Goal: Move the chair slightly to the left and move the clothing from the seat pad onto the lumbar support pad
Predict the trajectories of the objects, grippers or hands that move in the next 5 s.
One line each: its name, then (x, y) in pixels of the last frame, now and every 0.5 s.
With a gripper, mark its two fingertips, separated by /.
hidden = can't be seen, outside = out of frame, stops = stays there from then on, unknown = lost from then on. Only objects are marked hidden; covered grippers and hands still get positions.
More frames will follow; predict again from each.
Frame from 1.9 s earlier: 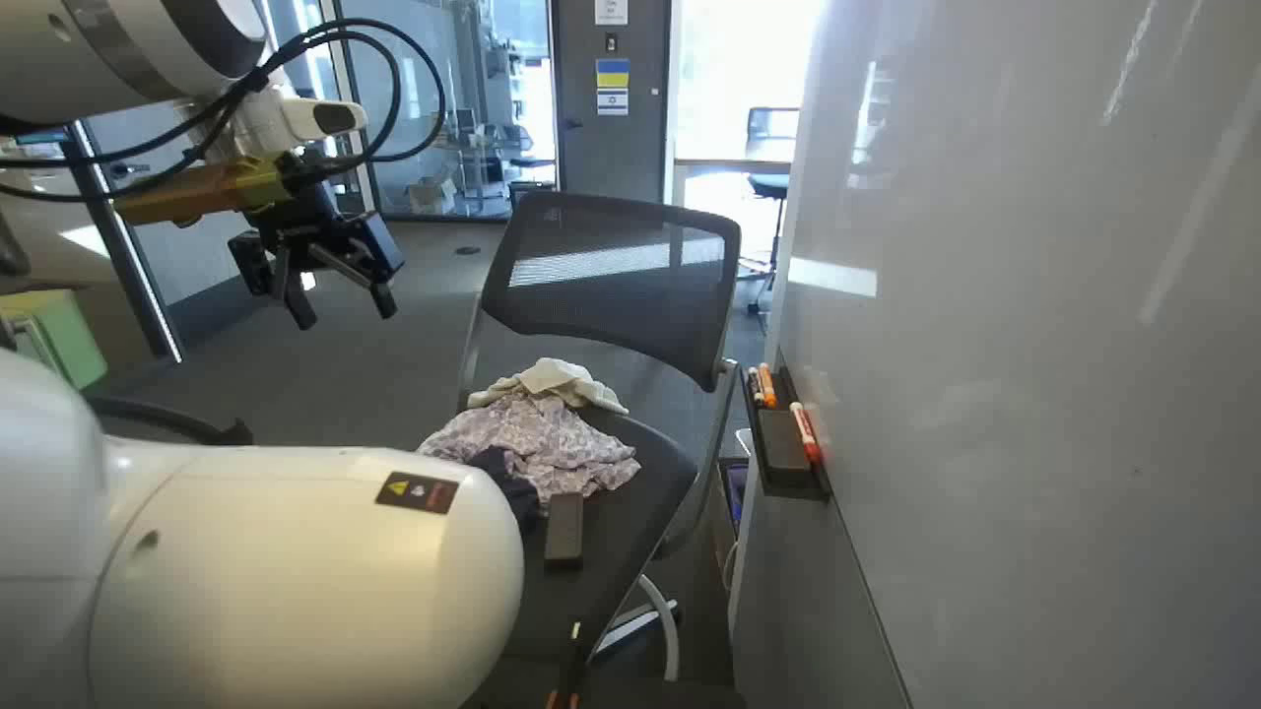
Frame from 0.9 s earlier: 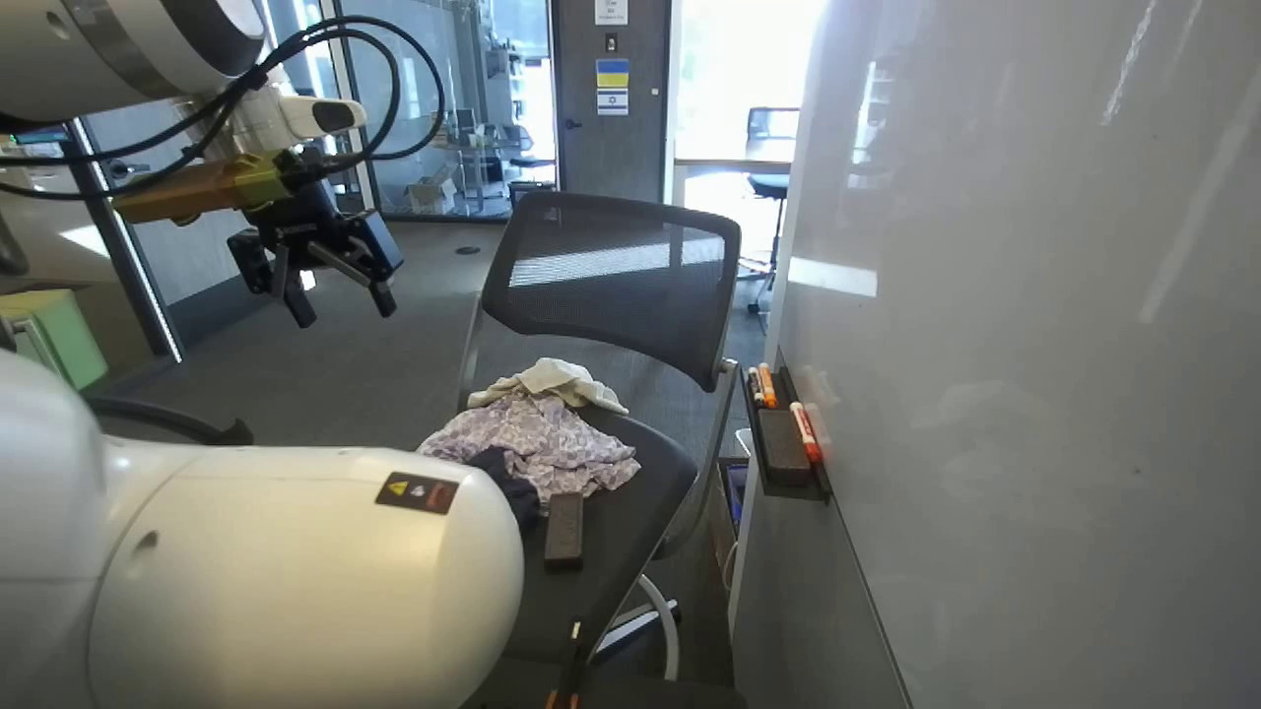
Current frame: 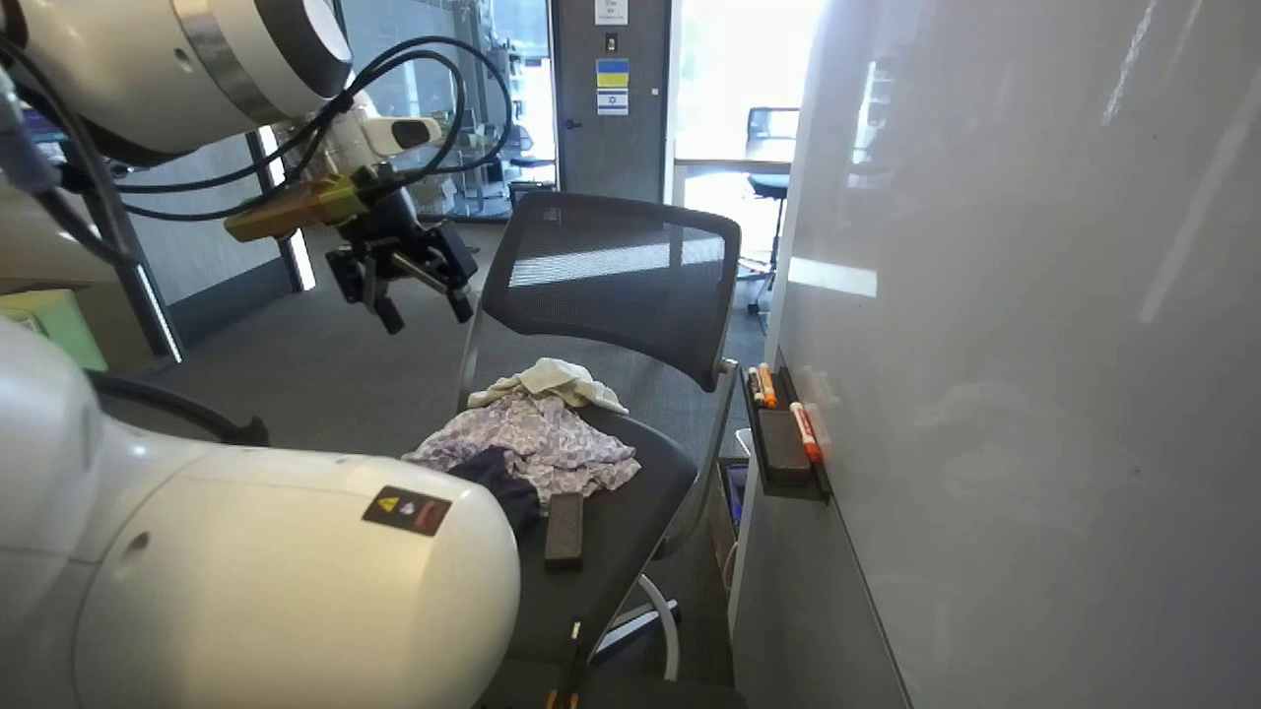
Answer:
gripper: (468, 316)/(403, 329) (561, 278)/(497, 298) (642, 268)/(576, 294) (677, 279)/(616, 303) (675, 278)/(614, 303) (711, 296)/(651, 318) (716, 294)/(661, 310) (751, 290)/(697, 308) (757, 292)/(704, 311) (744, 302)/(720, 311) (732, 297)/(716, 303)

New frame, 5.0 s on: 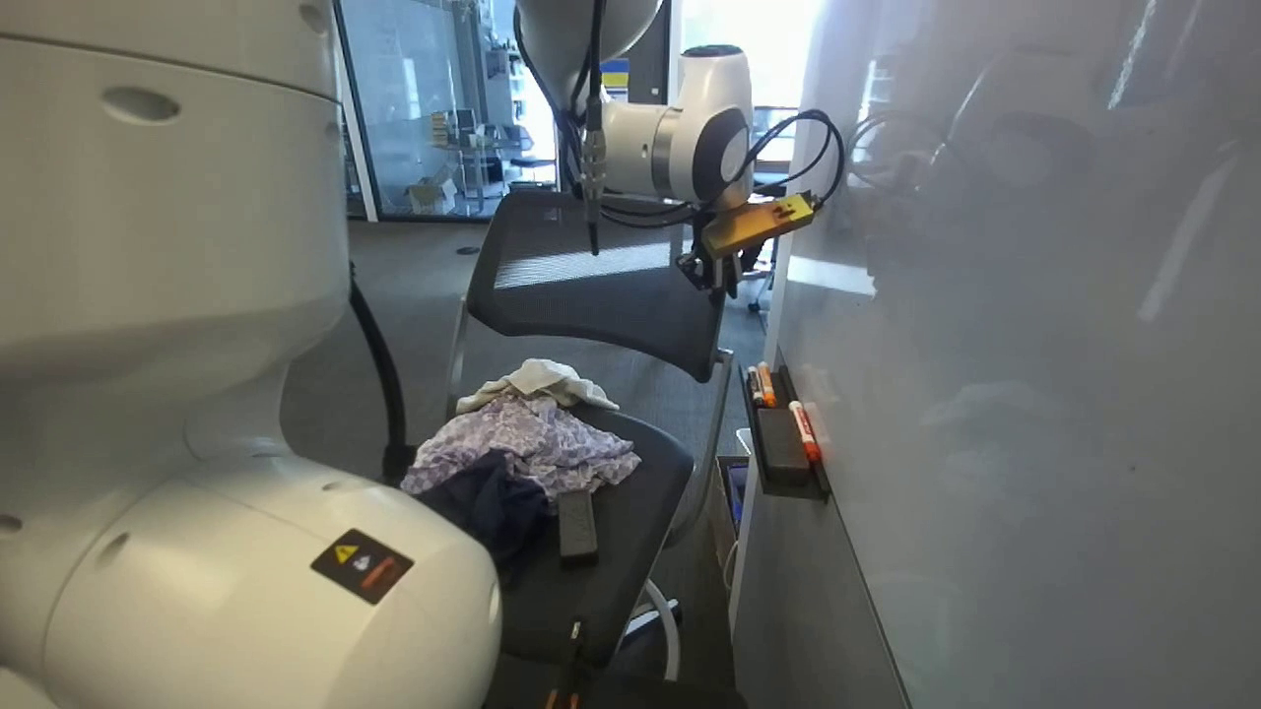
black mesh office chair: (583, 418) (570, 419) (554, 420) (520, 421) (512, 421) (506, 421) stops
purple patterned garment: (524, 445) (520, 449) (514, 451) (490, 453) (484, 452) stops
cream cloth: (538, 386) (523, 390) (500, 394) (458, 403) (449, 404) (443, 405) stops
black whiteboard eraser: (577, 526) (592, 520) (601, 512) (581, 510) (576, 508) stops
gripper: (732, 297)/(716, 303) (720, 287)/(707, 295) (699, 277)/(689, 286) (654, 272)/(647, 281) (609, 283)/(606, 288) (613, 282)/(601, 299) (615, 251)/(585, 279) (612, 261)/(572, 286) (609, 254)/(569, 283) (607, 266)/(567, 293) (524, 295)/(474, 309)

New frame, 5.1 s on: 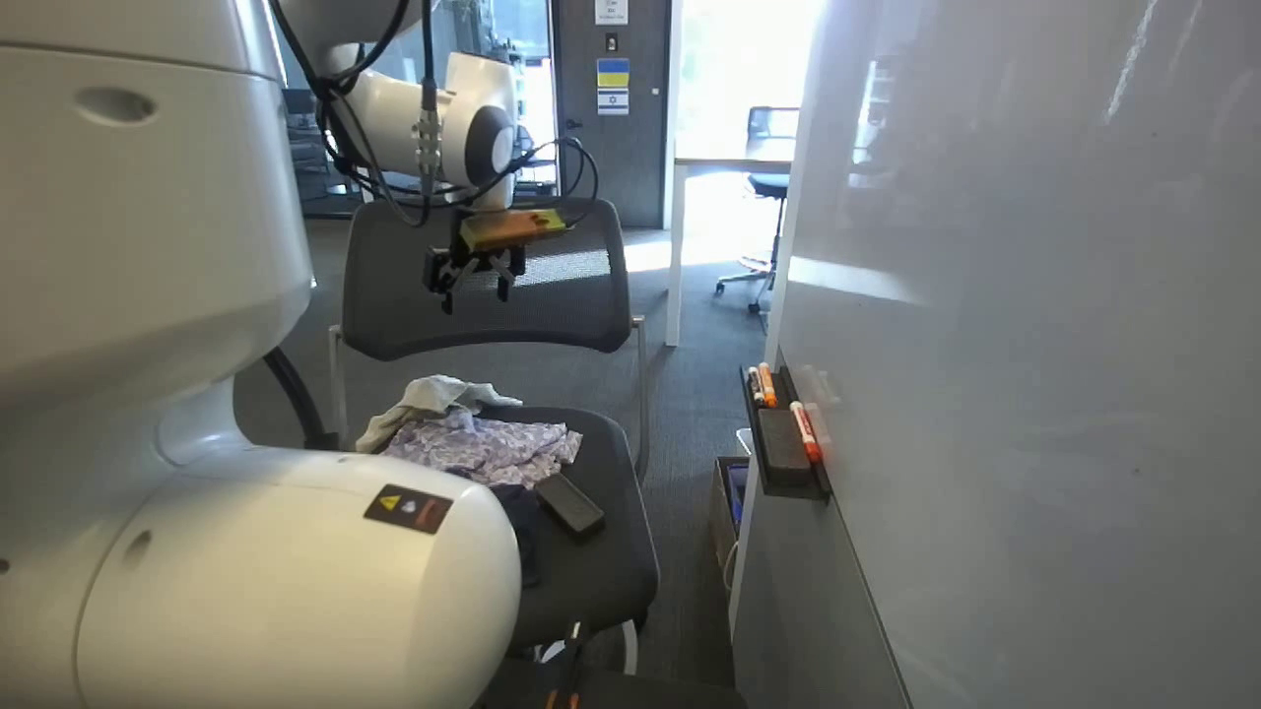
purple patterned garment: (475, 451) (475, 451) (475, 451) (475, 451) (476, 451) (479, 451) (481, 449) (475, 446) (469, 427) (472, 380) (498, 310)
gripper: (502, 300)/(451, 313) (442, 333)/(392, 347) (461, 377)/(418, 398) (501, 402)/(464, 424) (535, 428)/(503, 453) (556, 433)/(531, 457) (548, 439)/(538, 447) (531, 422)/(529, 424) (510, 360)/(507, 362) (491, 276)/(489, 279) (489, 179)/(487, 181)

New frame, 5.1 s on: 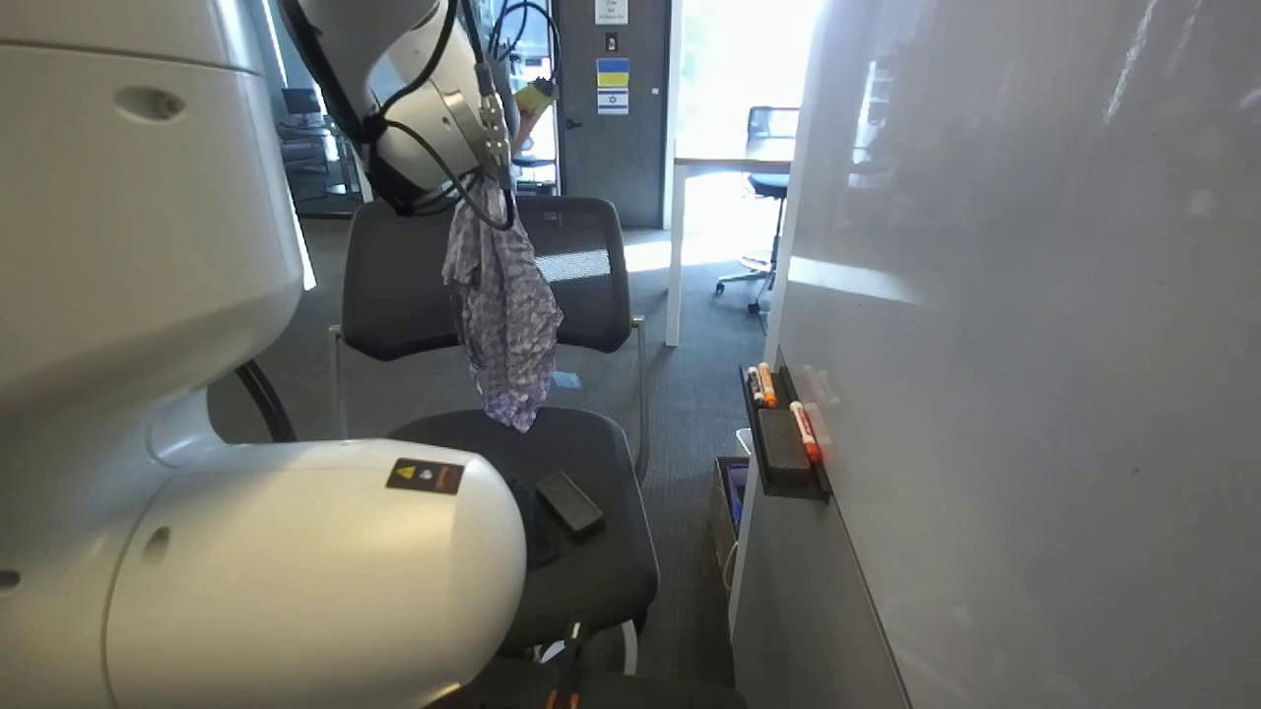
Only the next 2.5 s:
purple patterned garment: (502, 299) (473, 272) (469, 285) (480, 292) (495, 296) (509, 301)
gripper: (487, 165)/(485, 168) (448, 114)/(446, 117) (492, 153)/(488, 162) (553, 121)/(538, 155) (617, 92)/(596, 134) (589, 151)/(563, 188)

